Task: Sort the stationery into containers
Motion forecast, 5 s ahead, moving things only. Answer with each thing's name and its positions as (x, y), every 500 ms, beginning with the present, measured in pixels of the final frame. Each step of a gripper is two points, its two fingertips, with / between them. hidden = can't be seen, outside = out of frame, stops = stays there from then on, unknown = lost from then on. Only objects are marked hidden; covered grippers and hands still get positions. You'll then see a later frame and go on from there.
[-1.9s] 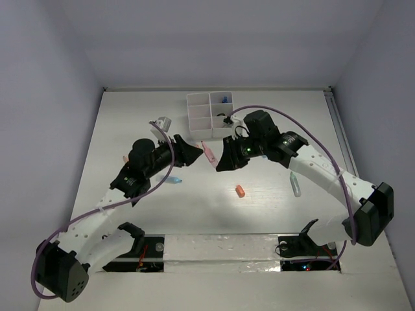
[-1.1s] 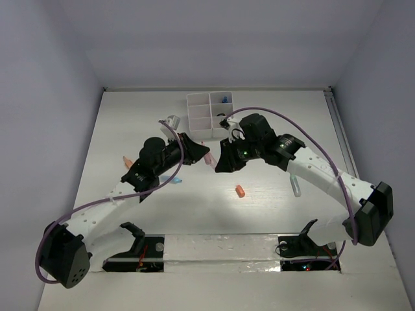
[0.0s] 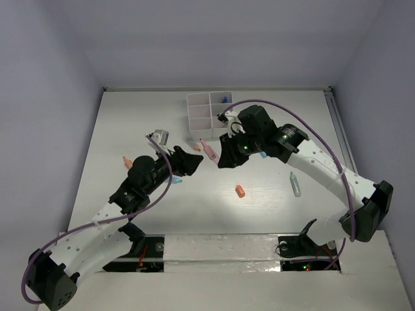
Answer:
pink highlighter: (210, 152) (211, 157) (211, 161) (214, 163) (217, 158) (216, 151) (212, 143) (212, 144) (212, 144) (211, 145) (209, 146)
robot's left gripper: (191, 153)/(201, 155) (201, 149)/(206, 150) (206, 148)/(210, 148) (213, 151)/(215, 152) (202, 146)/(217, 151) (196, 156)/(206, 160) (205, 155)/(213, 159) (204, 146)/(212, 150) (210, 147)/(215, 150) (208, 149)/(211, 150) (209, 154)/(211, 155)
robot's right gripper: (218, 166)/(221, 164) (219, 169)/(221, 167) (219, 173)/(221, 171) (222, 176)/(225, 174) (228, 168)/(230, 166) (225, 163)/(228, 161) (222, 157)/(225, 155) (222, 157)/(224, 156) (222, 158)/(224, 156) (222, 157)/(224, 155) (225, 141)/(227, 139)

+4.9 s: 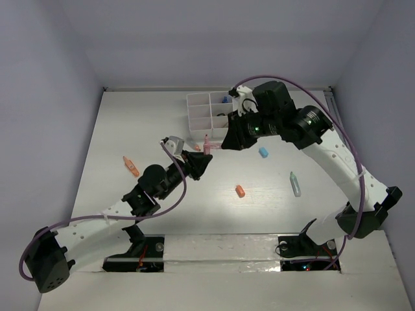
pink highlighter: (209, 146) (211, 145) (211, 150) (211, 152) (211, 153) (212, 154) (215, 156) (216, 155) (215, 158) (209, 139) (200, 114)
robot's left gripper: (208, 152)/(210, 154) (210, 159)/(213, 160) (210, 160)/(213, 161) (211, 158)/(214, 160) (211, 159)/(213, 161) (212, 158)/(215, 159) (215, 159)/(218, 160) (216, 158)/(219, 159) (212, 150)/(217, 153) (186, 132)/(201, 140) (142, 141)/(169, 146)
robot's right gripper: (224, 144)/(227, 142) (223, 123)/(224, 122) (218, 125)/(221, 123) (208, 140)/(217, 134) (206, 144)/(209, 142) (208, 144)/(211, 142) (211, 148)/(214, 145) (211, 147)/(214, 145) (211, 142)/(213, 140) (208, 123)/(211, 123) (198, 104)/(202, 104)

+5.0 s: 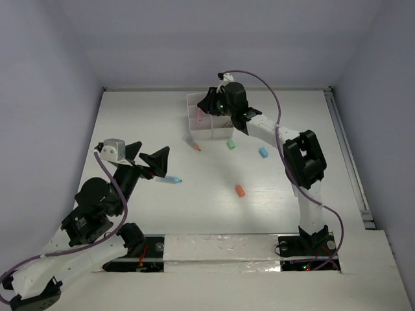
robot's left gripper: (142, 141)/(169, 146) (134, 143)/(162, 144) (131, 142)/(160, 143) (133, 142)/(161, 144) (141, 143)/(168, 149) (138, 145)/(164, 151) (128, 147)/(155, 146) (136, 153)/(161, 143) (127, 169)/(135, 160) (121, 161)/(127, 155) (122, 155)/(126, 151)
robot's right gripper: (198, 104)/(202, 104) (199, 95)/(203, 95) (197, 103)/(207, 101) (215, 96)/(216, 96) (276, 149)/(280, 151) (310, 154)/(323, 168) (252, 148)/(267, 151) (233, 158)/(235, 157) (229, 169)/(231, 169) (225, 174)/(227, 173) (224, 177)/(226, 175)

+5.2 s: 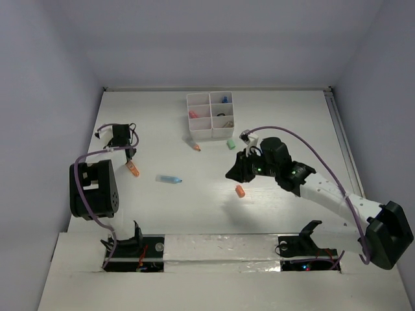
orange highlighter: (132, 167) (132, 167) (133, 168) (134, 161) (135, 150) (150, 145) (169, 138) (170, 136) (173, 135) (177, 132) (181, 134)
robot's left gripper: (123, 157)/(126, 154) (123, 158)/(125, 156) (124, 158)/(127, 155) (126, 158)/(127, 157) (120, 135)/(121, 134) (138, 130)/(139, 129) (160, 122)/(162, 121) (162, 121)/(163, 121) (159, 118)/(161, 118) (172, 121)/(175, 121) (163, 127)/(171, 126)
robot's right gripper: (225, 176)/(227, 174) (227, 172)/(229, 170) (226, 173)/(229, 170) (225, 173)/(230, 170) (219, 179)/(229, 172) (189, 162)/(196, 152) (172, 160)/(180, 148) (173, 152)/(178, 147) (175, 148)/(177, 147) (181, 146)/(183, 145) (185, 148)/(186, 147)

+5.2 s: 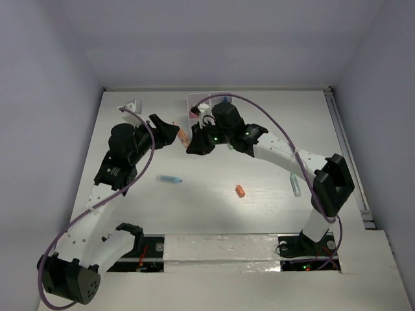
orange highlighter: (182, 136) (182, 141) (180, 143) (184, 146) (185, 146) (188, 144) (191, 135) (194, 130) (197, 129) (198, 130) (199, 132)
robot's left gripper: (166, 129)/(177, 127) (174, 124)/(181, 122) (178, 123)/(180, 122) (175, 125)/(177, 124) (169, 127)/(171, 126) (171, 128)/(179, 126) (158, 132)/(172, 128) (173, 141)/(185, 142) (179, 133)/(190, 137) (190, 135)/(201, 141) (189, 131)/(200, 137)
robot's right gripper: (186, 151)/(188, 150) (187, 156)/(188, 155) (183, 156)/(184, 155) (187, 155)/(187, 155) (189, 156)/(190, 155) (195, 154)/(196, 153) (198, 146)/(199, 146) (202, 142)/(202, 142) (206, 142)/(206, 142) (205, 145)/(205, 146) (206, 147)/(205, 147)

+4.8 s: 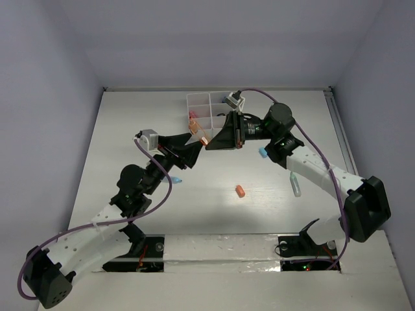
orange highlighter: (198, 132) (200, 133) (200, 135) (198, 134) (191, 138) (193, 141) (210, 157) (229, 151) (219, 150) (213, 150) (212, 150)
robot's left gripper: (191, 133)/(202, 139) (189, 129)/(201, 136) (192, 129)/(200, 133) (194, 133)/(197, 134) (190, 139)/(193, 140) (193, 144)/(196, 145) (207, 159)/(210, 160) (232, 156)/(234, 158) (217, 157)/(218, 158) (211, 158)/(211, 158) (211, 157)/(211, 157)
robot's right gripper: (205, 146)/(205, 146) (206, 148)/(206, 148) (206, 149)/(206, 150) (206, 149)/(205, 150) (205, 142)/(206, 142) (206, 141)/(207, 141) (205, 128)/(208, 127) (232, 150)/(236, 142) (236, 153)/(244, 130) (214, 165)/(221, 143) (214, 162)/(216, 156)

